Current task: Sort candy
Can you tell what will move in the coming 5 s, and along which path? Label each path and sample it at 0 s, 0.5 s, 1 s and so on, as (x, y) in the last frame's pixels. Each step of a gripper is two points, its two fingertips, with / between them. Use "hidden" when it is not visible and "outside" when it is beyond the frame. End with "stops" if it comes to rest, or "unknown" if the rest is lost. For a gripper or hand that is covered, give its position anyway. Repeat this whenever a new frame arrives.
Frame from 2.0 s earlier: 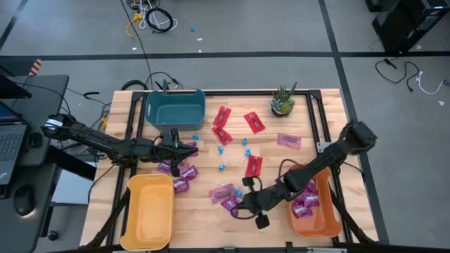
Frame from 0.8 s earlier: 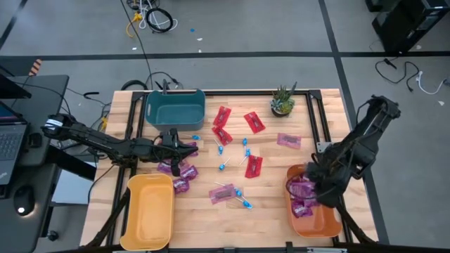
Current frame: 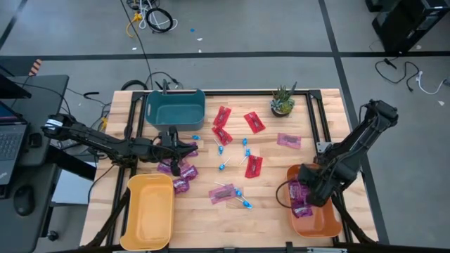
robot's right gripper: (309, 184)/(309, 184) (304, 181)/(304, 181) (303, 184)/(304, 181) (308, 190)/(309, 187) (289, 187)/(289, 185) (252, 172)/(252, 170) (221, 166)/(221, 164) (203, 160)/(203, 158) (198, 159)/(198, 157) (193, 165)/(193, 163) (193, 170)/(193, 168)

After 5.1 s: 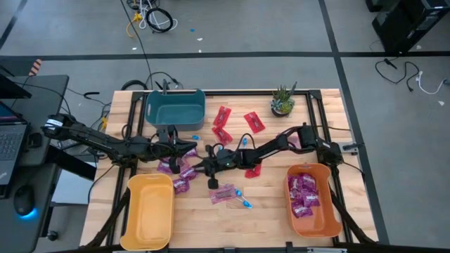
robot's right gripper: (193, 171)/(193, 169) (196, 177)/(195, 171) (197, 178)/(196, 171) (198, 177)/(196, 170) (198, 176)/(196, 169) (198, 177)/(196, 170) (198, 176)/(197, 170) (197, 173)/(197, 173) (202, 173)/(202, 173) (204, 171)/(204, 171) (197, 176)/(195, 170)

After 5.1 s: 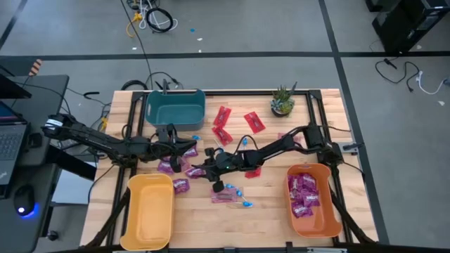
robot's right gripper: (197, 176)/(196, 170) (201, 178)/(200, 171) (202, 175)/(201, 169) (202, 177)/(202, 177) (209, 180)/(209, 180) (212, 177)/(212, 177) (200, 174)/(200, 173) (199, 180)/(198, 175) (203, 182)/(202, 173) (203, 180)/(203, 175) (204, 178)/(204, 178)

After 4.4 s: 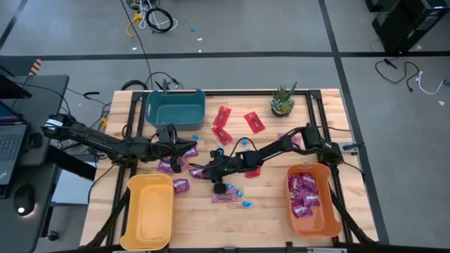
purple candy packet: (199, 173) (202, 174) (206, 174) (219, 174) (241, 172) (262, 175) (284, 179) (299, 179) (305, 180) stops
robot's right gripper: (204, 179)/(203, 173) (204, 179)/(204, 178) (212, 177)/(212, 177) (224, 176)/(224, 176) (247, 173)/(247, 173) (272, 176)/(272, 176) (290, 185)/(290, 185) (314, 179)/(314, 179) (317, 181)/(317, 181) (317, 185)/(320, 183) (294, 183)/(296, 180)

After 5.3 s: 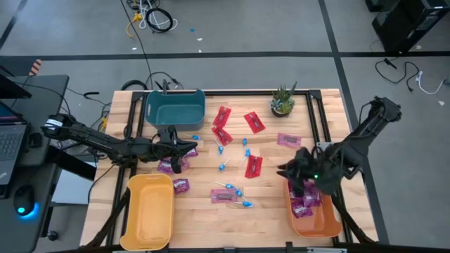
robot's left gripper: (198, 144)/(198, 144) (198, 145)/(198, 145) (198, 147)/(198, 148) (196, 143)/(196, 143) (192, 145)/(193, 146) (183, 149)/(183, 149) (179, 146)/(179, 146) stops
robot's right gripper: (277, 172)/(278, 168) (247, 166)/(247, 161) (227, 160)/(227, 156) (224, 155)/(225, 150) (223, 154)/(224, 150) (216, 156)/(218, 152) (211, 154)/(212, 151) (199, 146)/(200, 145) (195, 146)/(195, 146) (192, 149)/(192, 149) (194, 153)/(194, 153)

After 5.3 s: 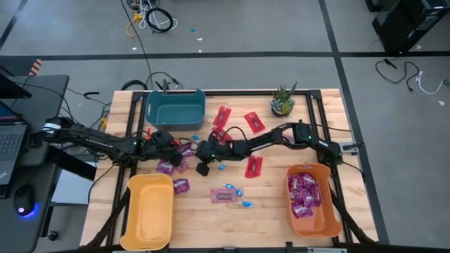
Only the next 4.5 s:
purple candy packet: (184, 150) (185, 150) (185, 149) (184, 149) (185, 153) (189, 161) (196, 166) stops
robot's right gripper: (195, 155)/(195, 155) (188, 151)/(188, 151) (186, 150)/(186, 150) (186, 150)/(186, 150) (190, 153)/(190, 153) (196, 163)/(196, 163) (199, 167)/(199, 167) (197, 174)/(196, 166) (200, 173)/(199, 162) (201, 169)/(201, 165)

